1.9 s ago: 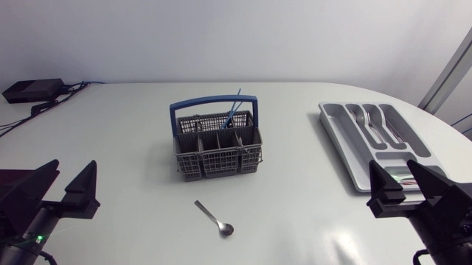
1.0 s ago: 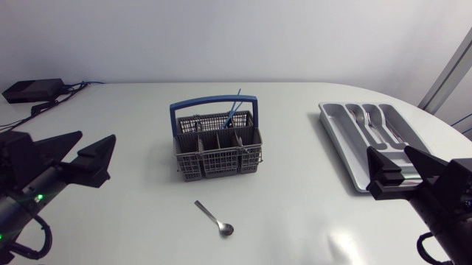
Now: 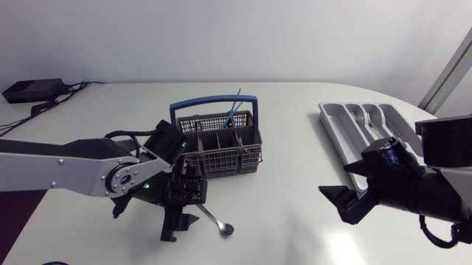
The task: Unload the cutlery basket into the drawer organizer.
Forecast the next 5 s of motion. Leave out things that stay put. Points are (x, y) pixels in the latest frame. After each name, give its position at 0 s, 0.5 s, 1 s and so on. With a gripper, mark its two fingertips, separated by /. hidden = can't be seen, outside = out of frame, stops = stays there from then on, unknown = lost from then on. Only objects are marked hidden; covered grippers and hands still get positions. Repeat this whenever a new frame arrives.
small metal spoon: (216, 219) (215, 221) (215, 222) (231, 208) (263, 149) (276, 121) (291, 112) (291, 111) (287, 119) (327, 129) (380, 145)
robot's left gripper: (203, 193)/(199, 219) (217, 209)/(211, 225) (214, 222)/(212, 225) (226, 218)/(226, 219) (269, 142)/(269, 142) (277, 116)/(277, 116) (296, 107)/(297, 107) (297, 110)/(297, 110) (290, 112)/(299, 111) (274, 122)/(299, 130) (250, 124)/(271, 138)
robot's right gripper: (317, 191)/(344, 170) (318, 196)/(344, 173) (320, 195)/(347, 171) (324, 197)/(352, 173) (313, 167)/(340, 151) (286, 148)/(311, 138) (275, 132)/(294, 126) (283, 121)/(287, 120) (282, 127)/(283, 127) (316, 142)/(316, 142) (377, 170)/(377, 170)

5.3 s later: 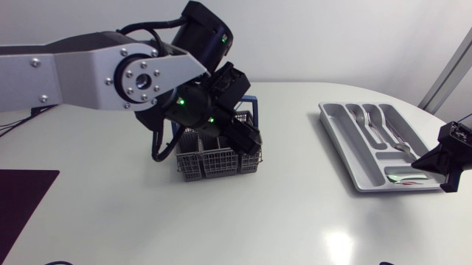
small metal spoon: (414, 156) (423, 172) (413, 177) stops
small white plastic spoon: hidden hidden (240, 151) (240, 151) (240, 151) (240, 151) (240, 151) (240, 145) (240, 131) (305, 125) (395, 153)
robot's left gripper: (237, 127)/(256, 143) (225, 128)/(244, 145) (215, 132)/(234, 149) (185, 124)/(205, 139) (190, 127)/(210, 146) (188, 143)/(205, 165) (192, 142)/(208, 164) (192, 144)/(208, 166) (193, 144)/(208, 166) (193, 147)/(208, 169) (191, 147)/(206, 170)
robot's right gripper: (410, 168)/(410, 168) (424, 179)/(424, 179) (423, 177)/(423, 169) (382, 159)/(392, 132) (296, 160)/(312, 140) (245, 142)/(262, 135) (234, 146)/(245, 143) (240, 142)/(241, 141) (240, 119)/(240, 119) (311, 117)/(311, 117) (409, 147)/(409, 147)

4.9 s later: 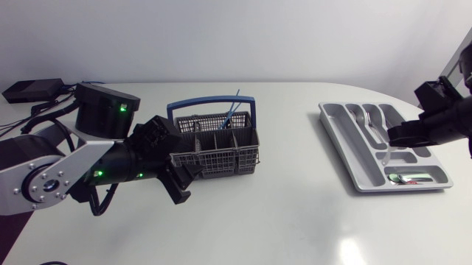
small white plastic spoon: (389, 150) (422, 163) (415, 180) (415, 180) (415, 180) (415, 180) (415, 180) (415, 180) hidden hidden hidden
grey cutlery basket with blue handle: (215, 143) (215, 143) (215, 143) (215, 143) (217, 144) (224, 149) (234, 162) (235, 172) stops
blue chopstick: (229, 119) (229, 119) (229, 119) (229, 119) (229, 119) (228, 123) (221, 137) (206, 149) (206, 149) (206, 150) (206, 156)
blue chopstick: (225, 124) (225, 124) (225, 124) (225, 124) (225, 124) (226, 129) (223, 143) (210, 154) (210, 154) (211, 155) (210, 160)
robot's left gripper: (191, 147)/(206, 169) (189, 150)/(204, 172) (167, 140)/(184, 159) (145, 117)/(162, 124) (166, 113)/(178, 118) (179, 133)/(181, 134) (215, 178)/(216, 181) (194, 151)/(196, 156) (175, 130)/(179, 133) (205, 119)/(208, 120) (205, 136)/(205, 136)
robot's right gripper: (393, 146)/(393, 146) (427, 160)/(427, 160) (403, 173)/(415, 171) (360, 147)/(382, 138) (295, 169)/(312, 156) (283, 169)/(300, 157) (268, 154)/(285, 144) (272, 144)/(290, 135) (287, 176)/(295, 169) (271, 219)/(272, 219) (274, 198)/(274, 198)

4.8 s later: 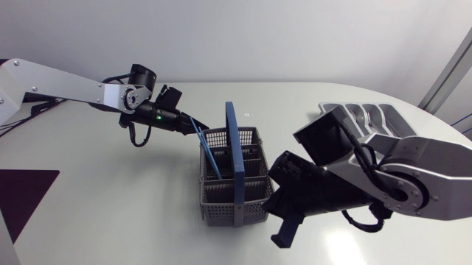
grey cutlery basket with blue handle: (237, 173) (234, 166) (223, 158) stops
blue chopstick: (206, 150) (206, 164) (207, 169) (207, 169) (207, 169) (207, 169) (206, 168) (200, 153) (206, 137) (229, 149) (252, 156)
blue chopstick: (211, 155) (209, 166) (209, 169) (209, 169) (209, 169) (209, 169) (209, 167) (209, 162) stops
robot's left gripper: (209, 129)/(211, 130) (190, 151)/(191, 152) (175, 160)/(175, 161) (161, 152)/(165, 161) (176, 151)/(182, 169) (185, 152)/(190, 165) (191, 157)/(193, 163) (195, 149)/(195, 150) (184, 96)/(185, 97) (227, 129)/(227, 130) (238, 124)/(238, 124)
robot's right gripper: (264, 209)/(264, 209) (279, 176)/(279, 176) (270, 147)/(270, 147) (288, 153)/(302, 143) (285, 163)/(302, 149) (285, 166)/(302, 152) (285, 169)/(302, 154) (283, 171)/(299, 156) (275, 167)/(292, 146) (248, 157)/(266, 133) (241, 166)/(255, 147)

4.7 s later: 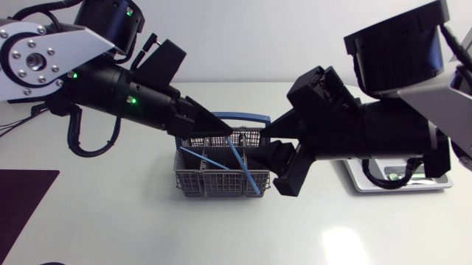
blue chopstick: (240, 160) (260, 153) (279, 146) (306, 140) (364, 140) hidden hidden hidden hidden hidden hidden
robot's left gripper: (233, 132)/(233, 133) (238, 125)/(238, 125) (217, 102)/(227, 103) (154, 74)/(169, 80) (161, 122)/(177, 145) (169, 138)/(183, 163) (173, 138)/(188, 148) (176, 149)/(194, 155) (191, 149)/(201, 152) (191, 151)/(198, 153) (192, 157)/(198, 159)
robot's right gripper: (244, 158)/(260, 136) (241, 165)/(250, 152) (246, 170)/(247, 169) (315, 143)/(316, 143) (360, 149)/(361, 149) (352, 153)/(355, 153) (348, 149)/(366, 149) (339, 140)/(359, 139) (335, 140)/(355, 137) (334, 143)/(354, 141) (332, 146)/(352, 144)

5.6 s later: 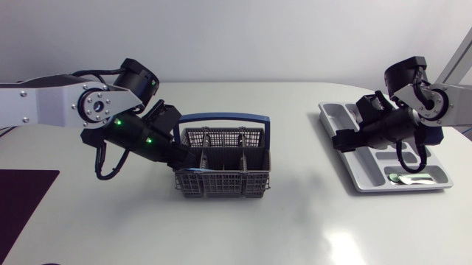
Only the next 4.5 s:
blue chopstick: (210, 171) (210, 171) (210, 171) (210, 171) (210, 171) (210, 170) (208, 168) (218, 165) (234, 161) (250, 158)
robot's left gripper: (189, 163)/(196, 167) (170, 144)/(179, 153) (173, 162)/(182, 180) (181, 163)/(189, 178) (187, 169)/(192, 180) (190, 168)/(194, 176) (193, 169)/(194, 170) (195, 129)/(195, 129) (202, 113)/(202, 114) (238, 137)/(238, 137)
robot's right gripper: (332, 149)/(352, 146) (332, 151)/(352, 148) (327, 152)/(347, 148) (324, 152)/(344, 147) (324, 151)/(344, 147) (324, 151)/(344, 147) (324, 153)/(344, 149) (320, 153)/(340, 147) (285, 149)/(308, 129) (257, 181)/(274, 153)

